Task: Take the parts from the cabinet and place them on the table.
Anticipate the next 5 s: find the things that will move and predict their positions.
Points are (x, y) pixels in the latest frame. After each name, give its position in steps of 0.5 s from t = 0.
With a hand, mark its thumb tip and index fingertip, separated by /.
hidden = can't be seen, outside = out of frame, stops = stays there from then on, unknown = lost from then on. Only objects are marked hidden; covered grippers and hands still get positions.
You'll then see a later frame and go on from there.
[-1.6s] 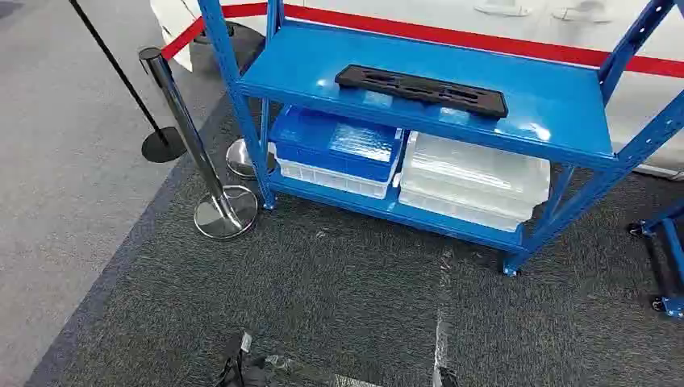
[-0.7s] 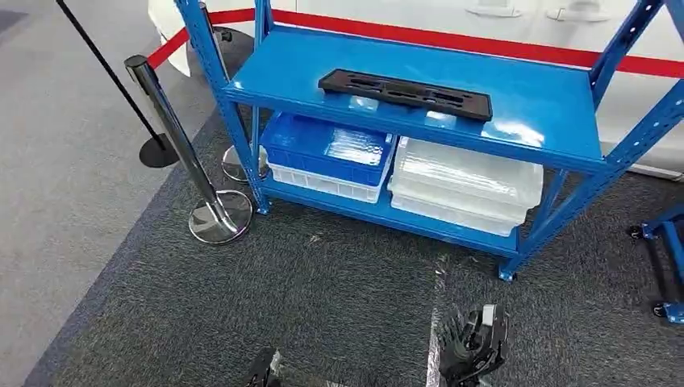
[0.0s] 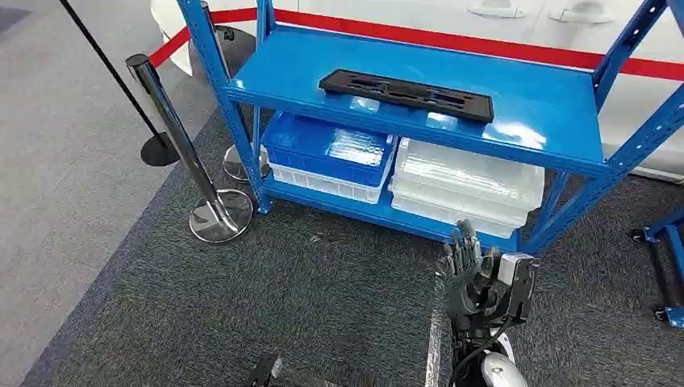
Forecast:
black plastic license plate bracket: (407, 94) (407, 98) (407, 101) (406, 105) (403, 122) (400, 140) (401, 160) (402, 181) (406, 198) (411, 215) (408, 223)
right robot hand: (493, 251)/(465, 220) (489, 259)/(456, 200) (486, 266)/(447, 180) (483, 274)/(438, 160) (423, 288)/(405, 166) (362, 301)/(371, 172) (354, 258)/(360, 157) (346, 214)/(348, 141) (346, 212)/(350, 153) (349, 220)/(355, 171) (349, 229)/(353, 187)

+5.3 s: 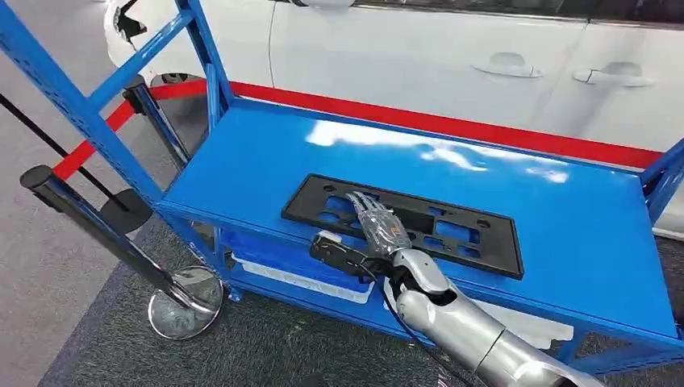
black plastic license plate bracket: (404, 224) (423, 223) (415, 216) (423, 216) (433, 210) (433, 162) (433, 115) (500, 99) (513, 115) (513, 131) (522, 145)
right robot hand: (347, 235)/(348, 195) (386, 231)/(405, 184) (408, 232)/(427, 184) (416, 232)/(432, 202) (420, 227)/(434, 205) (428, 214)/(452, 190) (435, 200)/(470, 174) (459, 225)/(500, 190) (467, 251)/(509, 218) (468, 265)/(511, 242) (475, 275)/(522, 255)

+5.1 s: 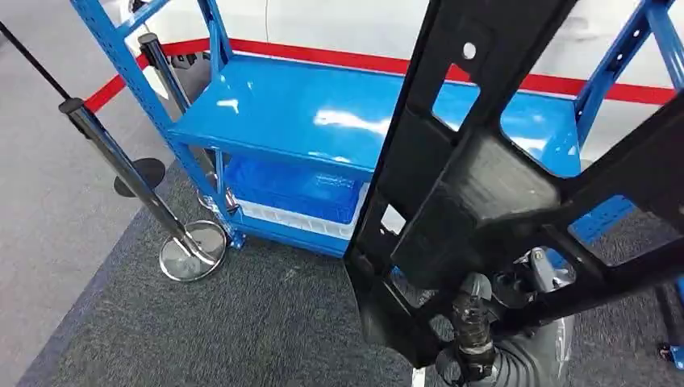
black plastic license plate bracket: (524, 148) (524, 144) (521, 143) (519, 140) (523, 137) (520, 137) (515, 137) (510, 136) (508, 136) (502, 136) (494, 137)
right robot hand: (477, 277)/(525, 257) (473, 273)/(520, 250) (469, 272)/(515, 250) (468, 268)/(513, 247) (475, 266)/(515, 246) (472, 268)/(509, 247) (467, 268)/(504, 246) (462, 266)/(500, 243) (458, 267)/(496, 243) (452, 264)/(487, 241) (445, 263)/(479, 239)

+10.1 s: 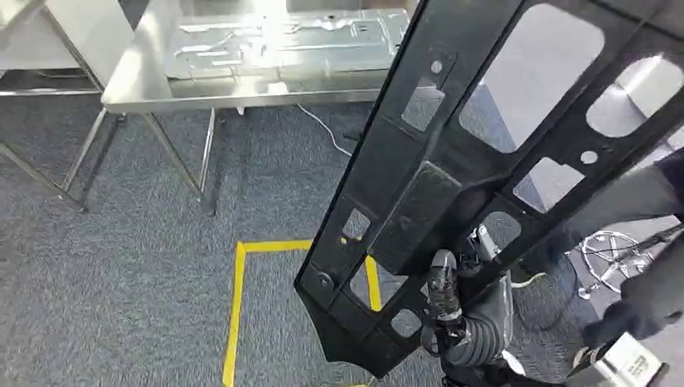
black plastic license plate bracket: (493, 133) (491, 132) (493, 132) (484, 129) (482, 132) (473, 135) (465, 135) (466, 135) (456, 135) (439, 135) (417, 136)
right robot hand: (445, 252)/(480, 231) (442, 250)/(478, 230) (442, 251)/(478, 230) (437, 249)/(470, 228) (435, 250)/(470, 228) (432, 250)/(463, 228) (425, 248)/(456, 226) (428, 247)/(458, 225) (422, 242)/(453, 221) (415, 234)/(444, 216) (420, 218)/(448, 201)

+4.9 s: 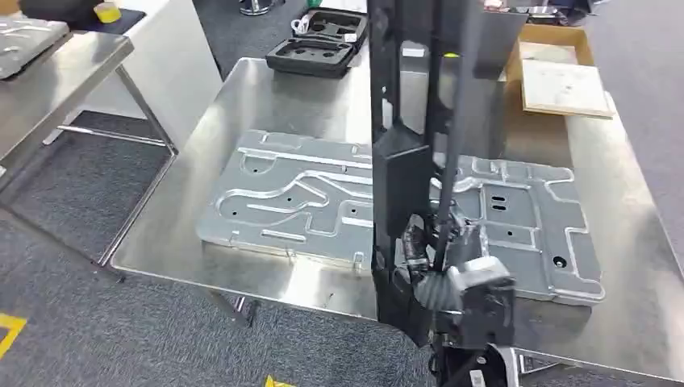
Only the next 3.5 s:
black plastic license plate bracket: (416, 134) (423, 144) (454, 150) (443, 186) (448, 210) (451, 201) (445, 175) (439, 150)
right robot hand: (414, 221)/(444, 207) (444, 203)/(466, 173) (455, 184)/(470, 144) (448, 193)/(473, 118) (428, 188)/(463, 106) (427, 195)/(463, 119) (444, 216)/(473, 142) (460, 237)/(483, 166)

